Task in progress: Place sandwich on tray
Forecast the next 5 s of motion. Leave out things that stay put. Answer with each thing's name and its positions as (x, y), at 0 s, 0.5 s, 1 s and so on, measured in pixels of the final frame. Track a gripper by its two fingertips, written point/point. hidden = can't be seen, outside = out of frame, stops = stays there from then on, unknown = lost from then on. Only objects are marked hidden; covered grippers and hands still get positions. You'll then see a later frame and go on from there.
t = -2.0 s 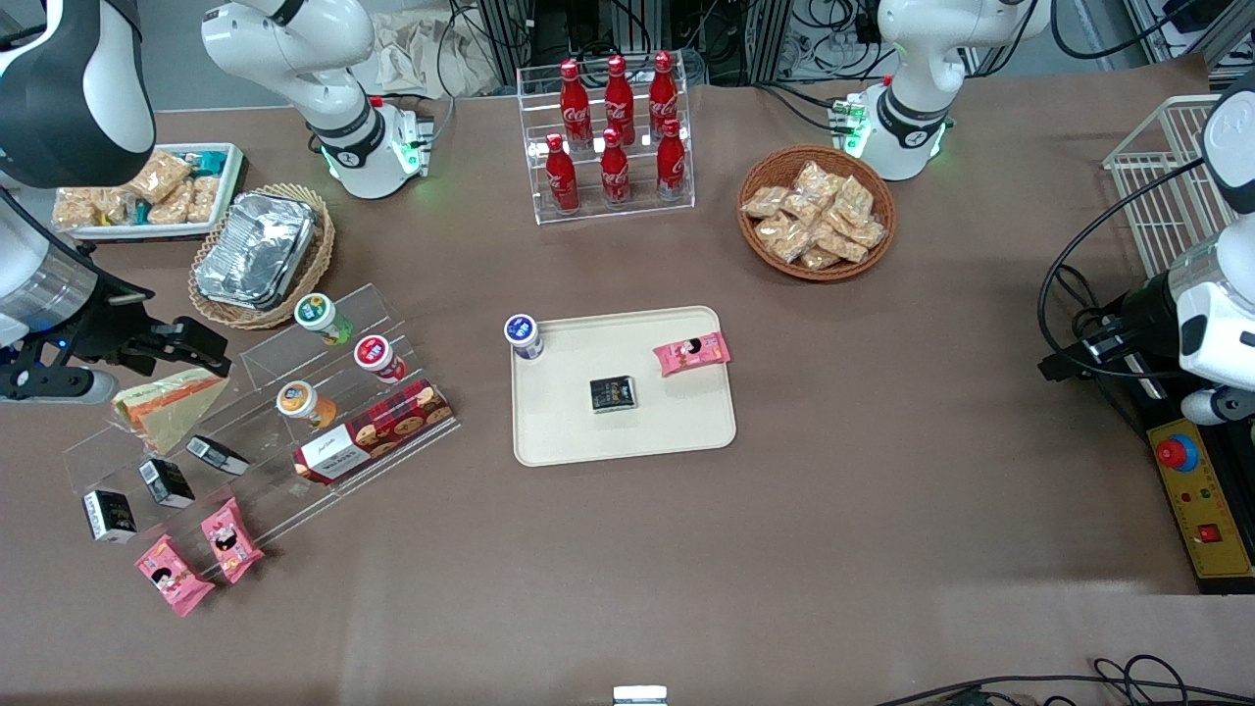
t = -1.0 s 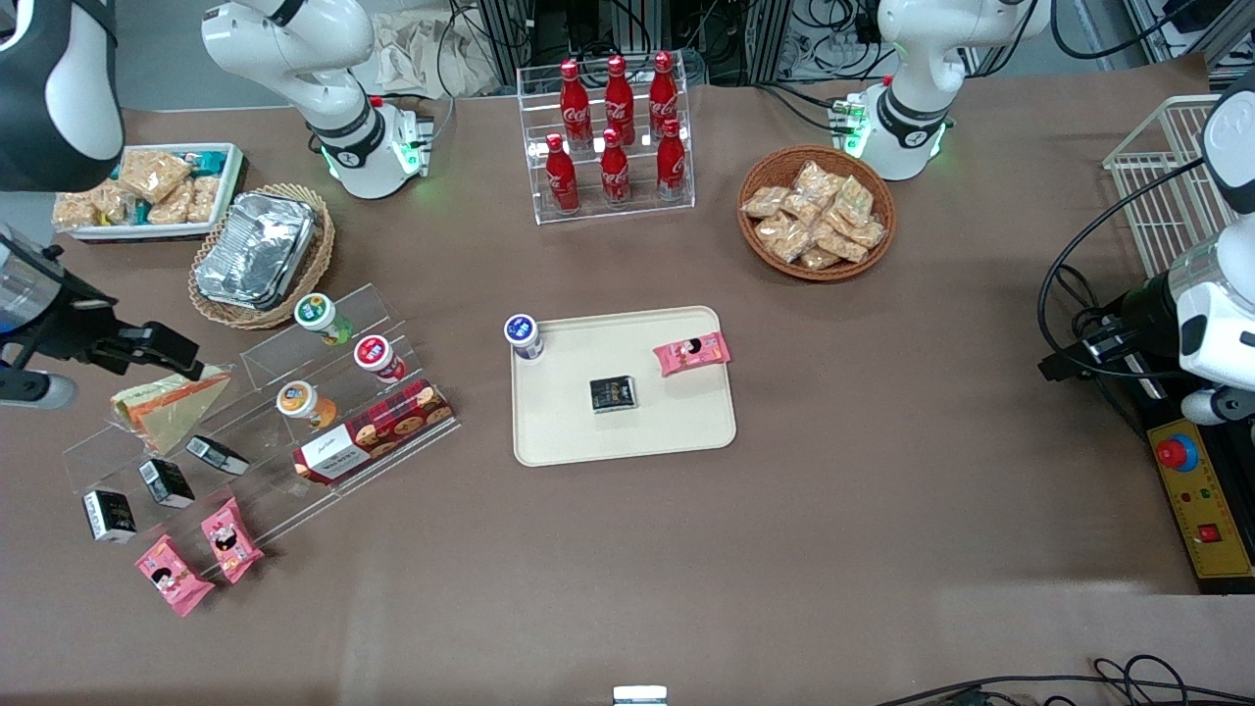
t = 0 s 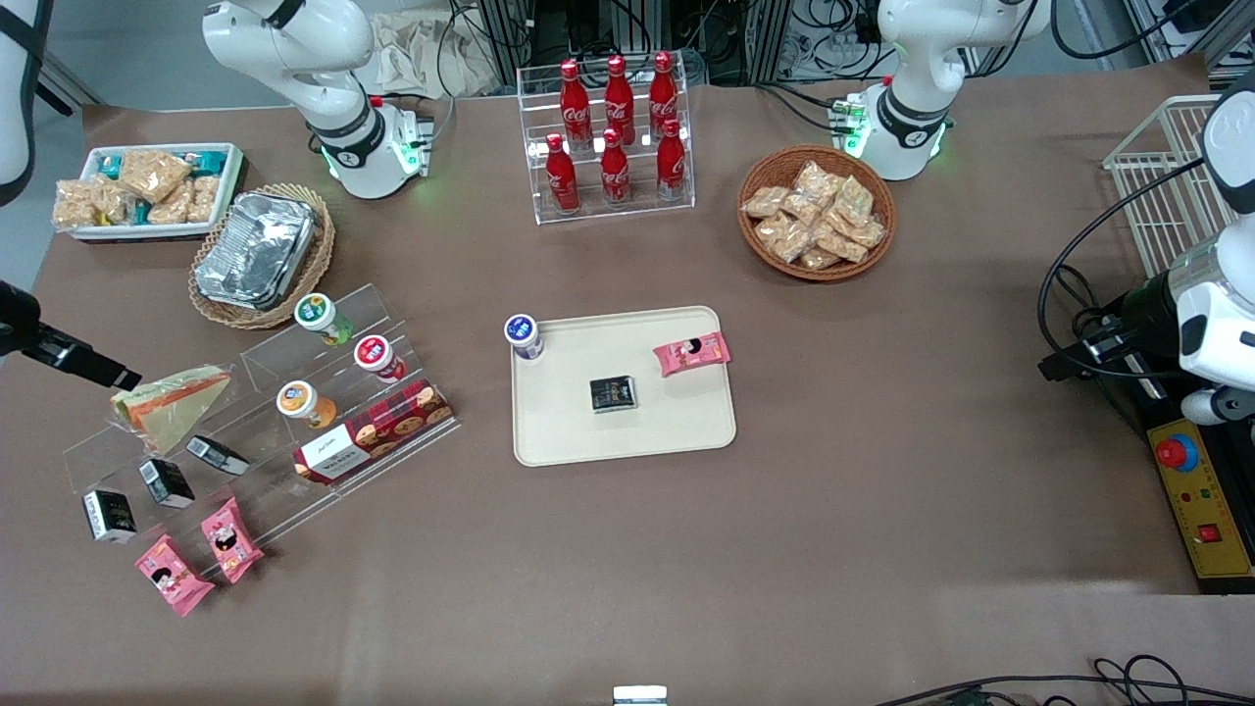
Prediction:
wrapped triangular sandwich: (171, 406) (171, 406) (171, 406) (171, 406) (171, 406) (171, 406) (171, 406) (171, 406) (171, 405) (161, 400) (182, 376)
gripper: (86, 357)/(136, 383) (84, 351)/(118, 391) (83, 360)/(103, 407) (92, 374)/(110, 424) (105, 387)/(122, 437) (103, 388)/(127, 436) (117, 394)/(143, 441) (143, 391)/(174, 432) (156, 401)/(174, 420) (143, 399)/(161, 415) (152, 378)/(163, 387)

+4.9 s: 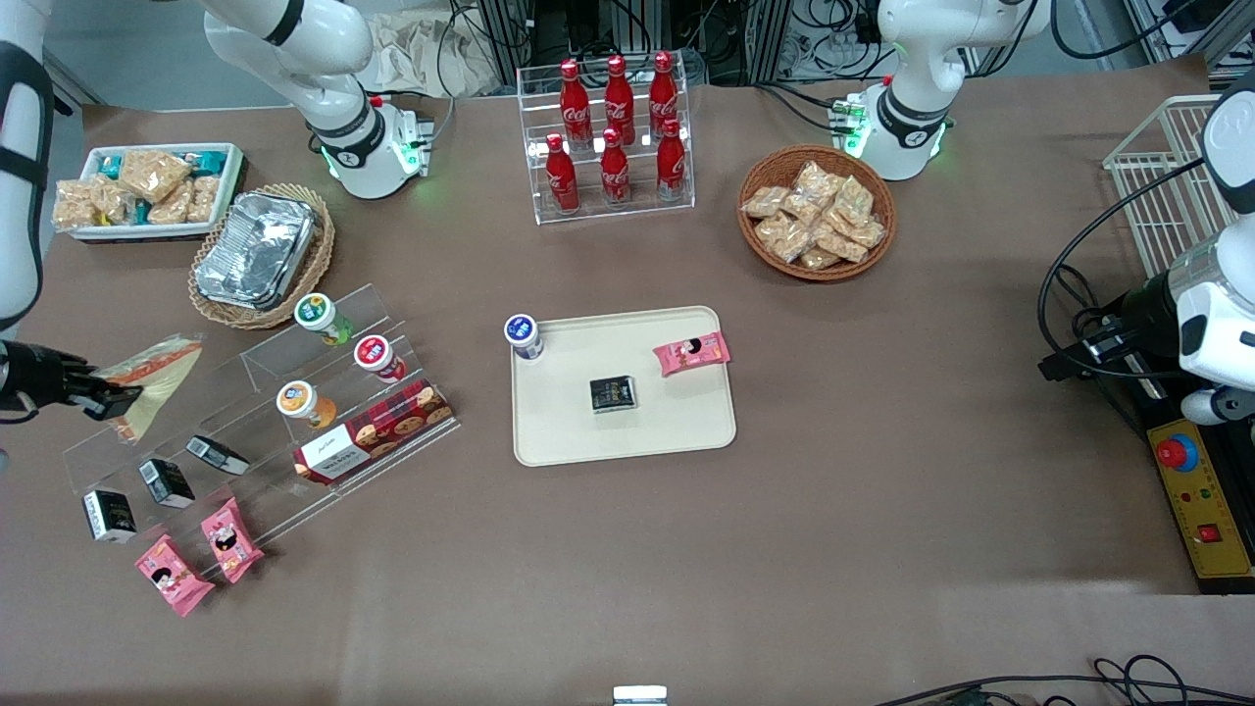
wrapped triangular sandwich: (147, 382) (283, 357) (397, 367) (505, 384) (606, 401) (608, 413) (608, 419) stops
gripper: (130, 385)/(142, 394) (261, 361)/(270, 373) (423, 364)/(429, 379) (541, 399)/(543, 413) (592, 399)/(593, 412) (596, 407)/(597, 420) (598, 417)/(598, 430) (598, 414)/(598, 438) (596, 403)/(598, 453) (563, 381)/(579, 435) (417, 373)/(460, 414)

